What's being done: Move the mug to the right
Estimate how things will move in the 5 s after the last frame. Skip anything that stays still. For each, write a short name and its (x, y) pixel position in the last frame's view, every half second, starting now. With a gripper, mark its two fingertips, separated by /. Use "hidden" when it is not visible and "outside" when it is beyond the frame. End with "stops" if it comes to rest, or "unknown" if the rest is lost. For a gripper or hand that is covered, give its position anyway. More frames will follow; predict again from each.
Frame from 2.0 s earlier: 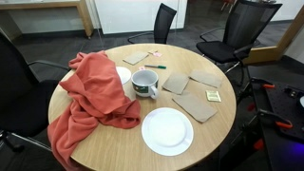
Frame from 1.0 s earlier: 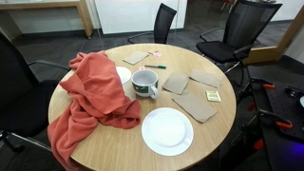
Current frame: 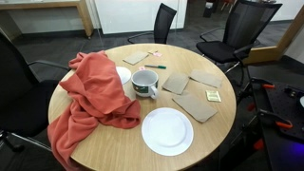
gripper: (211, 12)/(206, 17) (193, 22)/(183, 27) (182, 36)/(170, 42) (171, 48)/(158, 55) (170, 51)/(157, 58) (171, 56)/(158, 64) (164, 63)/(152, 70) (162, 67)/(150, 74) (162, 69)/(149, 77) (160, 72)/(148, 79) (155, 76)/(150, 79)

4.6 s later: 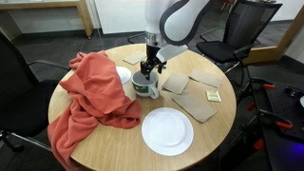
white and green mug: (145, 84) (145, 84) (143, 83) (146, 77) (150, 71) (157, 63) (163, 58) (168, 54) (173, 51) (176, 52) (177, 53)
gripper: (159, 73)/(148, 79) (154, 76)/(150, 79) (153, 77)/(151, 78) (155, 74)/(154, 74) (160, 66)/(159, 67) (166, 60)/(165, 60) (173, 55)/(172, 56) (179, 51)/(177, 52) (183, 49)/(181, 49) (185, 50)/(184, 50) (186, 50)/(185, 51)

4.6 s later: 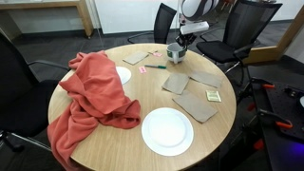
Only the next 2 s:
gripper: (186, 50)/(184, 51) (187, 50)/(185, 50) (190, 48)/(182, 49) (192, 41)/(179, 43) (195, 31)/(181, 33)

